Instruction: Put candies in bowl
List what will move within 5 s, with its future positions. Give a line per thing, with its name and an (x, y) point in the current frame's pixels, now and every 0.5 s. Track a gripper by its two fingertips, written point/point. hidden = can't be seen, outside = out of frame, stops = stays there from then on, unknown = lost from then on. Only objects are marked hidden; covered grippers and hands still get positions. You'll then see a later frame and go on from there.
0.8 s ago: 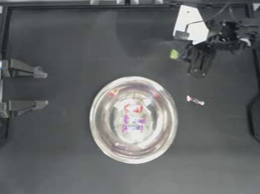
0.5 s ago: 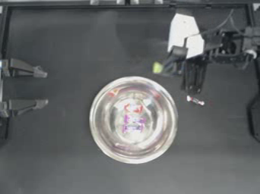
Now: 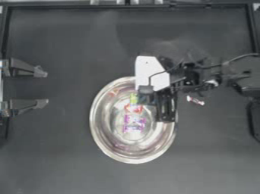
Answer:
green wrapped candy: (141, 100) (138, 109) (136, 114) stops
left gripper: (48, 75)/(48, 101) (48, 75)/(49, 101) (48, 75)/(49, 101) (47, 74)/(49, 100) (47, 72)/(49, 98) (47, 71)/(49, 98) (47, 71)/(49, 96) stops
right gripper: (139, 98)/(138, 102) (136, 93)/(134, 109) (141, 79)/(140, 104) (168, 57)/(167, 85) (200, 54)/(197, 81) (212, 57)/(208, 82) (210, 68)/(205, 89) (200, 80)/(195, 98) (195, 87)/(191, 101) (193, 92)/(189, 105) (194, 96)/(190, 107)

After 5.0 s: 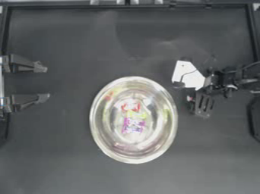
white, red and black wrapped candy: (195, 100) (195, 103) (188, 90) (162, 89) (147, 103) (138, 110) (134, 114) (130, 117) (128, 118) stops
left gripper: (47, 70)/(50, 95) (47, 70)/(50, 95) (47, 70)/(50, 95) (47, 70)/(50, 95) (46, 70)/(49, 95) (46, 70)/(48, 95) (46, 69)/(48, 95) (46, 69)/(48, 95) (44, 67)/(46, 94) (40, 65)/(42, 93) (37, 64)/(39, 92)
right gripper: (194, 96)/(190, 107) (193, 100)/(192, 105) (187, 87)/(186, 92) (161, 86)/(160, 91) (144, 98)/(143, 110) (144, 97)/(143, 115) (155, 88)/(155, 111) (166, 79)/(167, 106) (180, 73)/(182, 103) (199, 69)/(199, 99) (214, 66)/(214, 96)

